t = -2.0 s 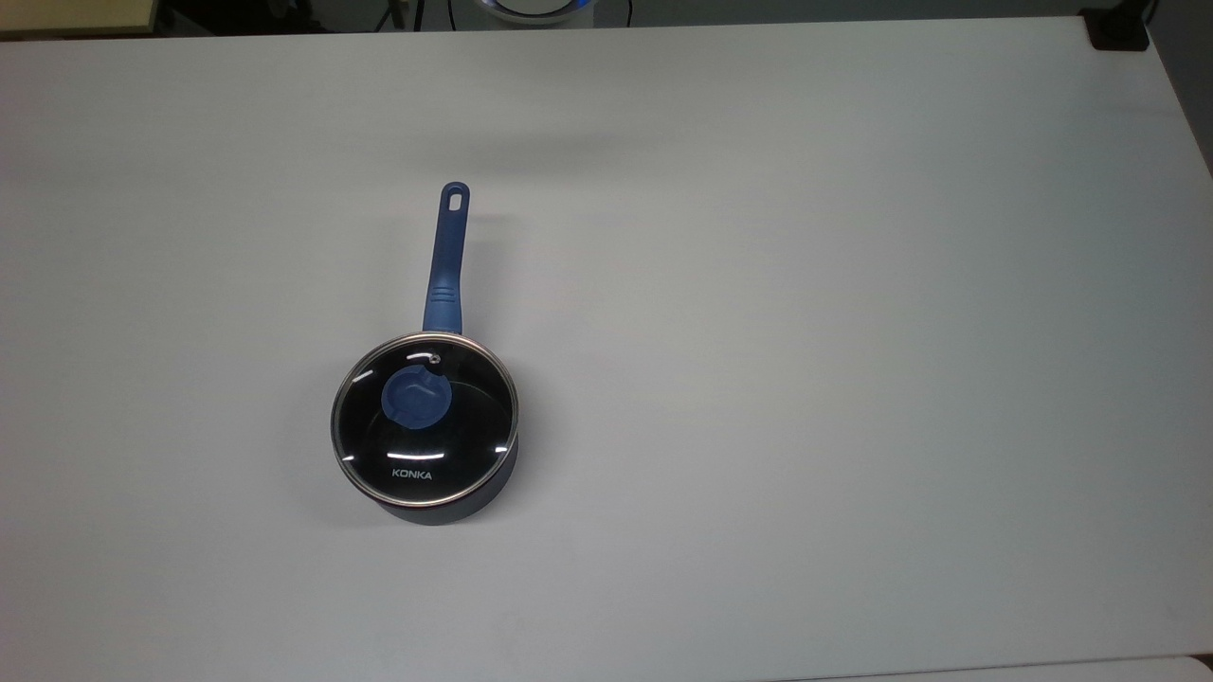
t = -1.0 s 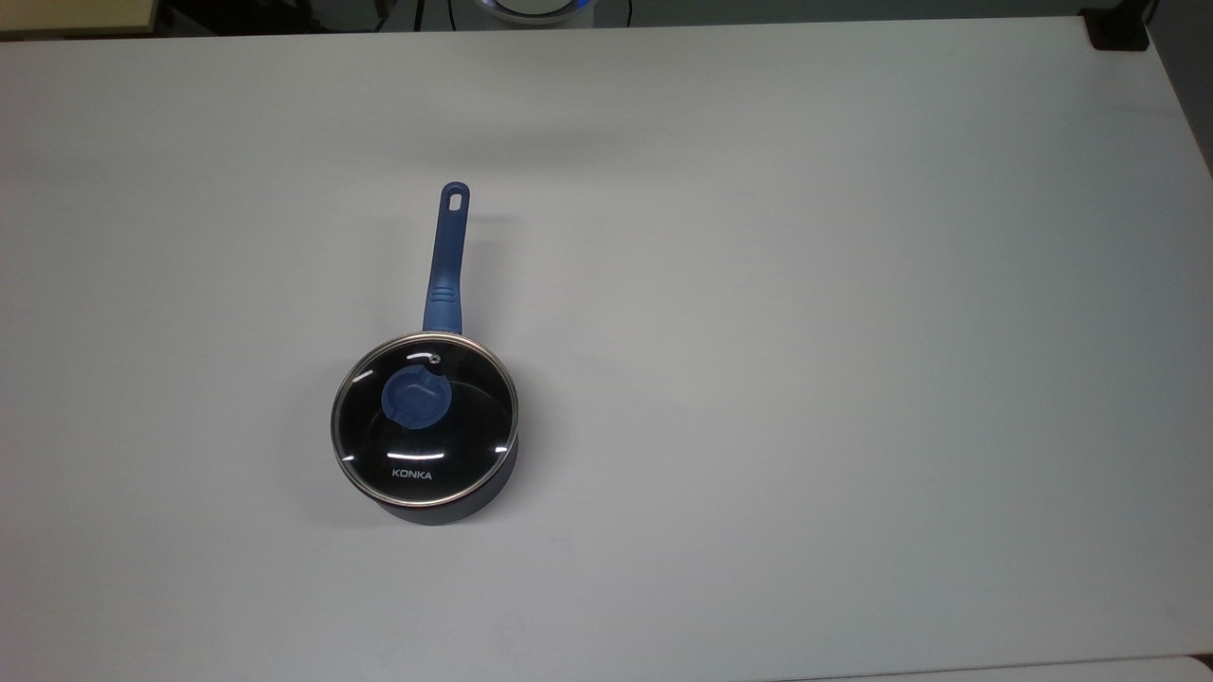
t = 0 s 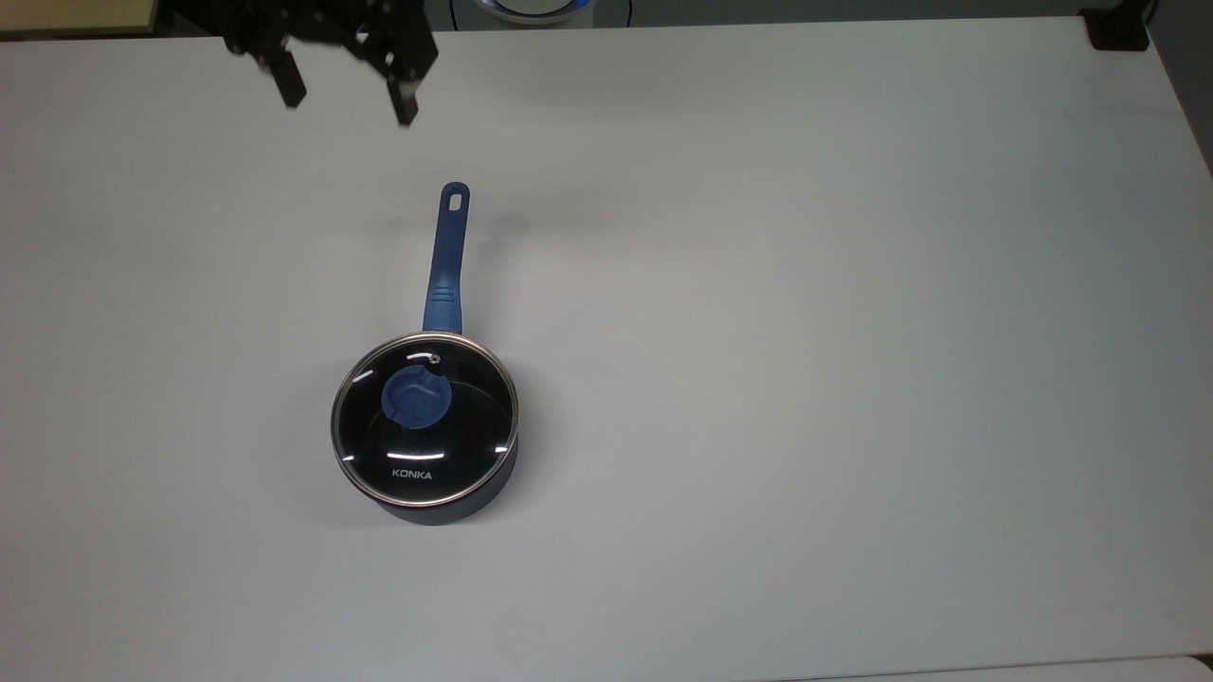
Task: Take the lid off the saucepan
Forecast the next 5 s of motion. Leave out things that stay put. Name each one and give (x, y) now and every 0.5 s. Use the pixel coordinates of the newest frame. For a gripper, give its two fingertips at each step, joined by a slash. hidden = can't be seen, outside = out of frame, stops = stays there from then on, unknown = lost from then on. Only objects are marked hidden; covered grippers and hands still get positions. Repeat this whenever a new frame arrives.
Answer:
gripper: (302, 106)/(403, 119) (393, 240)/(485, 267) (396, 313)/(481, 353) (360, 335)/(438, 385) (357, 365)/(433, 414) (349, 367)/(426, 419) (345, 360)/(424, 412) (387, 375)/(466, 422) (396, 387)/(456, 423) (390, 385)/(455, 424) (380, 390)/(445, 432)

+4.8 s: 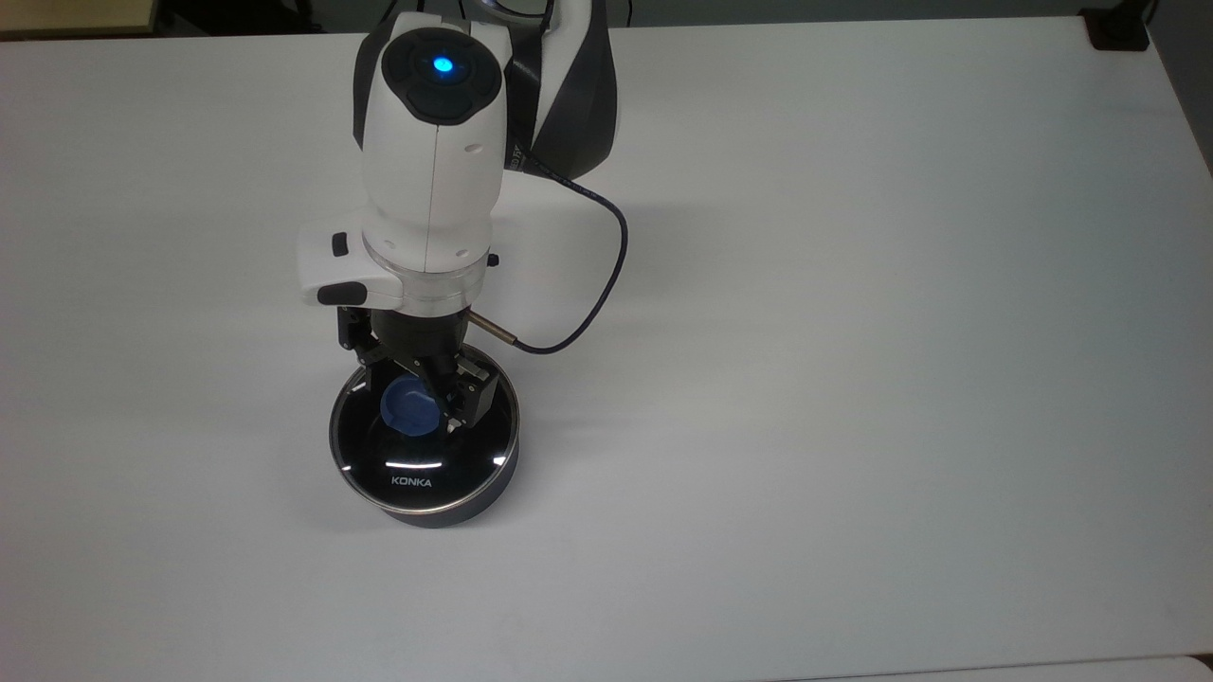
glass lid with blue knob: (423, 424) (419, 423) (416, 421) (411, 401) (416, 334) (448, 228) (515, 152) (565, 141) (596, 165) (609, 212) (612, 245)
gripper: (382, 389)/(448, 431) (382, 395)/(439, 433) (383, 397)/(436, 432) (371, 380)/(426, 416) (367, 311)/(423, 345) (395, 191)/(454, 216) (473, 124)/(535, 139) (525, 119)/(585, 130) (567, 144)/(625, 151) (583, 207)/(638, 214) (586, 234)/(640, 242)

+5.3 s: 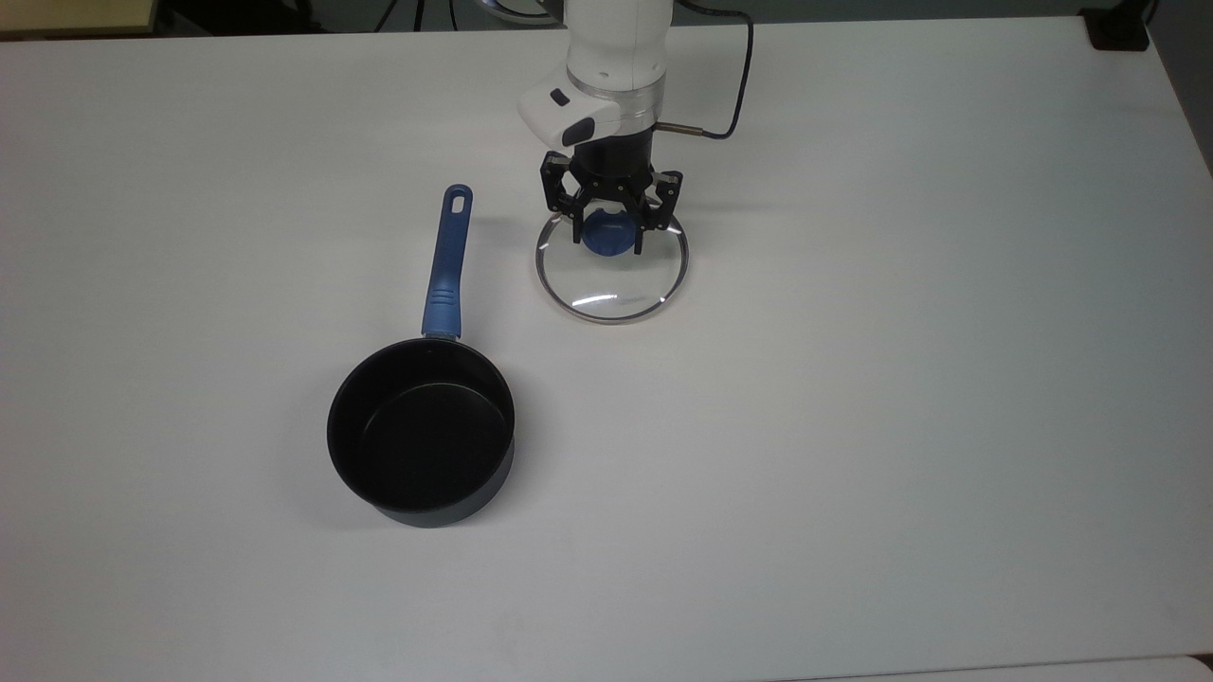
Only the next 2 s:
gripper: (586, 242)/(641, 251) (587, 247)/(642, 256) (579, 250)/(650, 261) (547, 199)/(628, 218) (423, 49)/(522, 51)

